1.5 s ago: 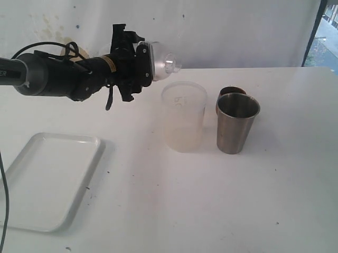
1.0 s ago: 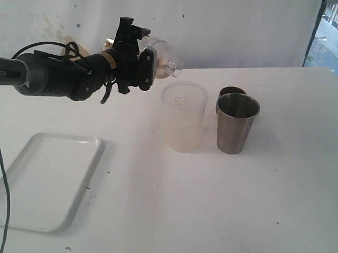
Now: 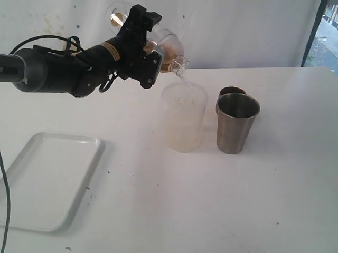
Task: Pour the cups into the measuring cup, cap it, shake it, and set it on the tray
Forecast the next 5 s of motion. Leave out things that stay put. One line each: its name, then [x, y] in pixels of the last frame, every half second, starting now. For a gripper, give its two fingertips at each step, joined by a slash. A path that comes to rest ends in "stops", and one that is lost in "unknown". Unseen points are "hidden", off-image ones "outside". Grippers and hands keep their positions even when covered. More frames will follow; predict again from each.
clear plastic measuring shaker with lid: [148, 41] [147, 39] [146, 37] [148, 34] [150, 30] [154, 31] [156, 32] [156, 33] [156, 34] stops
robot's left gripper: [159, 14]/[148, 46] [159, 11]/[145, 42] [161, 15]/[144, 43] [162, 15]/[144, 43] [167, 4]/[147, 31] [174, 5]/[151, 30] [175, 8]/[151, 32] [176, 14]/[150, 35] [177, 16]/[150, 35] [177, 16]/[150, 35] [176, 18]/[149, 37]

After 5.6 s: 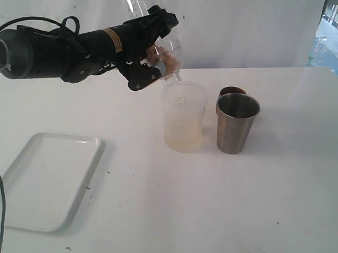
clear plastic measuring shaker with lid: [154, 36] [149, 32] [109, 31] [51, 55] [30, 93] [44, 125] [37, 127] stops
robot's left gripper: [176, 19]/[149, 37] [175, 20]/[148, 38] [82, 1]/[113, 27] [27, 28]/[67, 25] [19, 86]/[58, 90] [36, 118]/[72, 127] [21, 119]/[67, 130] [1, 108]/[53, 122] outside outside outside

